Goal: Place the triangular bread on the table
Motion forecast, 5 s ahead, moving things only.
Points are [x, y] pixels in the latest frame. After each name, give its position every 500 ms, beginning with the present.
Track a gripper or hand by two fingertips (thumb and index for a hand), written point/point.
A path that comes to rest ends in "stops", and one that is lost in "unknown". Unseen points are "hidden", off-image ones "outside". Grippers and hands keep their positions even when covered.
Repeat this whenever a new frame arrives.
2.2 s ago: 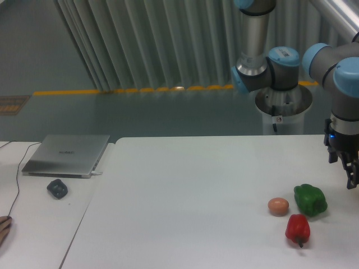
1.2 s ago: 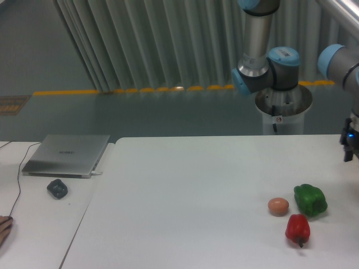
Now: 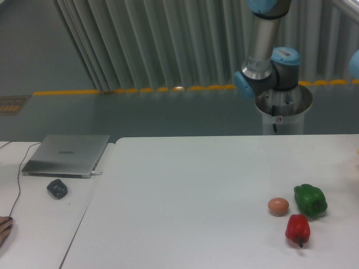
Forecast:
black wired mouse: [3, 227] [3, 228] [2, 228] [2, 228] [2, 228] [2, 227] [2, 225] [2, 226] [1, 230] [1, 234] [1, 236]
human hand: [10, 230]/[12, 219] [9, 230]/[12, 220] [8, 230]/[11, 219] outside outside outside [7, 228]/[10, 217] [7, 229]/[10, 219] [6, 234]/[8, 225] [4, 240]/[6, 231] [4, 241]/[7, 233]

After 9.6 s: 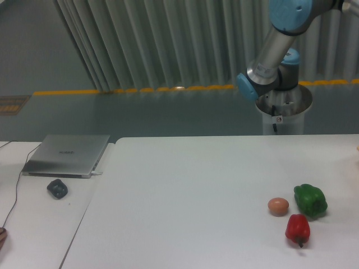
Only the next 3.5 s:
triangular bread: hidden hidden hidden [350, 203] [351, 225] [354, 247] [356, 254] [356, 254]
gripper: outside outside outside outside outside outside/[350, 199] outside/[349, 197] outside

